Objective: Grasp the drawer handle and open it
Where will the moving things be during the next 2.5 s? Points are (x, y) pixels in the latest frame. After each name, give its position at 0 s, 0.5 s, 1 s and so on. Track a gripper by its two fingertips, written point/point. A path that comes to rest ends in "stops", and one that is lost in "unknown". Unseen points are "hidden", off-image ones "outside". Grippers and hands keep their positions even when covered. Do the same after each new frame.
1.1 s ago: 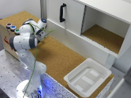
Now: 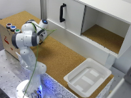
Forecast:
wooden drawer with black handle: (27, 38) (27, 38) (28, 38) (30, 40) (33, 42) (35, 44)
gripper: (39, 38)/(36, 36) (38, 37)/(37, 36) (39, 38)/(38, 37) (42, 40)/(41, 39) (46, 43)/(45, 42) (50, 46)/(49, 45)

